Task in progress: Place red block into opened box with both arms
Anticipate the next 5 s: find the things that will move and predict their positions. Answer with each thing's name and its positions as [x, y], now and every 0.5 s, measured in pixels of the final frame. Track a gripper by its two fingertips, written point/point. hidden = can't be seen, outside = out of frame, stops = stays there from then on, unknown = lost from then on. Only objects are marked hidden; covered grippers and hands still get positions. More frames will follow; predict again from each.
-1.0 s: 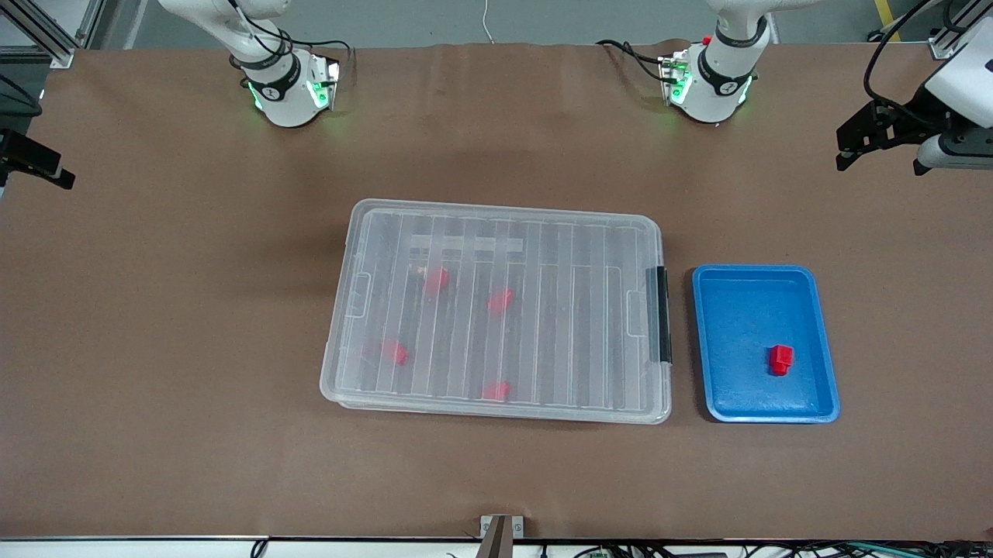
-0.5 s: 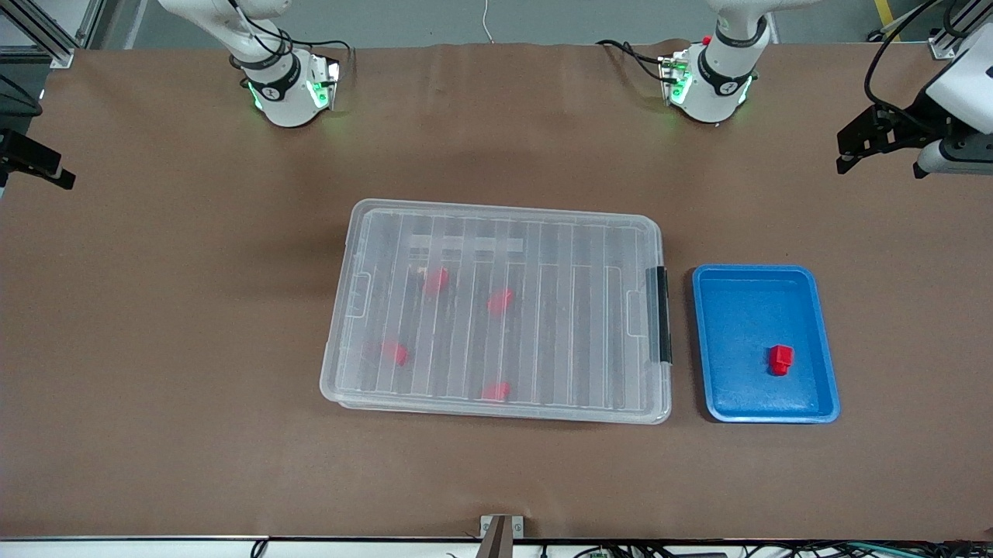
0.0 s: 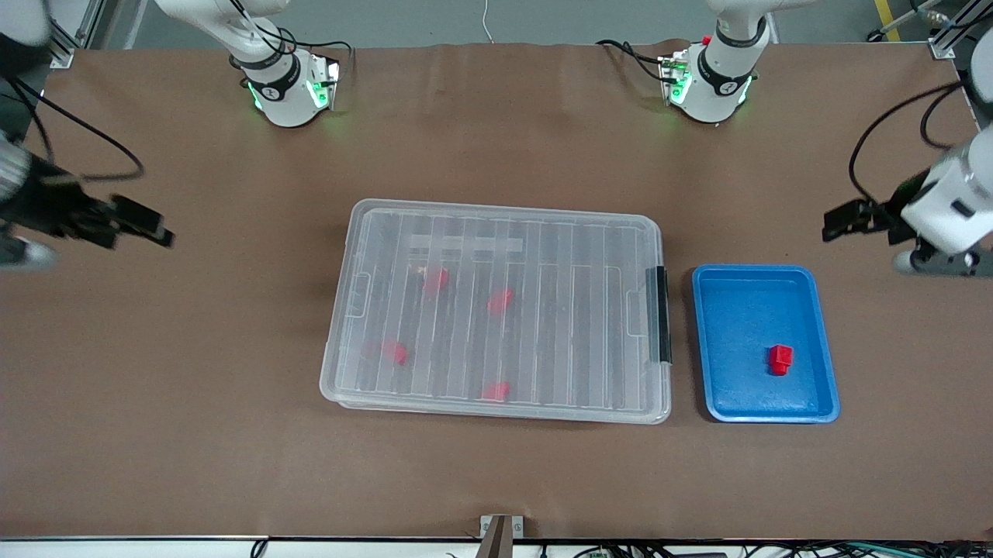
clear plastic lid: [498, 310] [498, 310] [498, 310] [497, 310] [478, 310] [427, 309] [394, 308] stops
red block: [780, 360] [780, 360] [780, 360] [780, 360] [782, 360] [786, 362] [743, 345] hidden hidden hidden hidden
robot's left gripper: [826, 238]/[887, 240] [795, 321]/[845, 322] [772, 339]/[817, 342] [762, 350]/[797, 353] [771, 356]/[787, 357] [779, 356]/[796, 358] [733, 333]/[751, 334] [641, 304]/[659, 304] [598, 299]/[615, 300] [594, 310]/[611, 311] [579, 315]/[594, 316]
robot's right gripper: [119, 244]/[172, 242] [271, 308]/[319, 302] [298, 314]/[344, 307] [297, 315]/[343, 308] [292, 316]/[339, 309] [233, 316]/[281, 314] [182, 316]/[233, 315] [151, 317]/[207, 321] [43, 223]/[104, 235] outside/[46, 200] [8, 196]/[67, 201]

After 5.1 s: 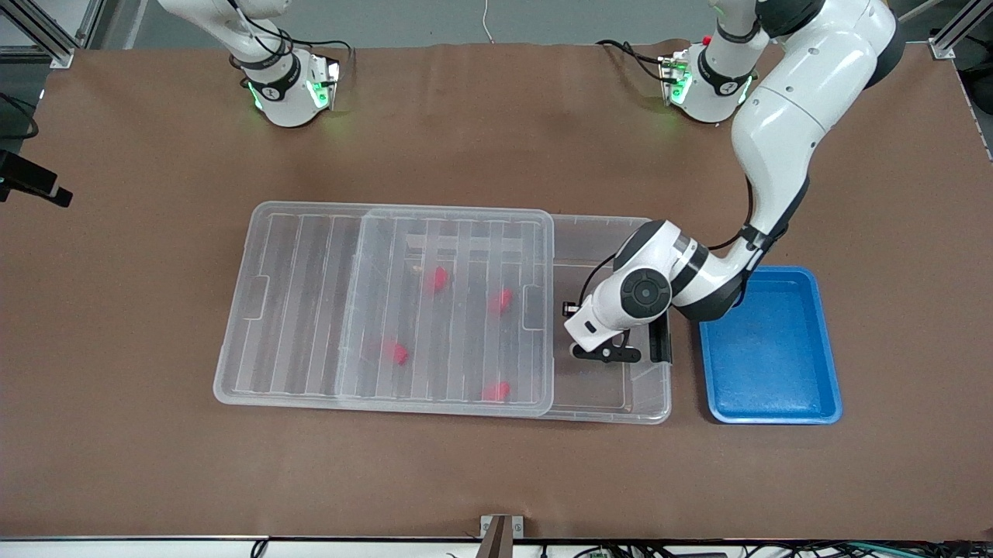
clear plastic lid: [391, 308] [391, 308] [391, 308] [391, 308] [391, 308] [391, 308] [391, 308] [421, 309] [456, 310] [480, 310] [490, 310]
robot's left gripper: [578, 315]/[593, 316] [575, 317]/[590, 318] [568, 325]/[609, 329] [575, 320]/[621, 325] [654, 312]/[712, 318] [754, 289]/[820, 289] [816, 239]/[889, 234] [870, 194]/[939, 190] [850, 168]/[919, 164] stops
robot's right gripper: [10, 196]/[68, 201] [9, 196]/[67, 201] [7, 195]/[66, 201] [7, 195]/[65, 200] [34, 206]/[79, 207] [158, 287]/[159, 286] [219, 304]/[220, 304] [244, 304]/[245, 304] [283, 304]/[284, 304] [320, 301]/[321, 301] [306, 307]/[319, 303]

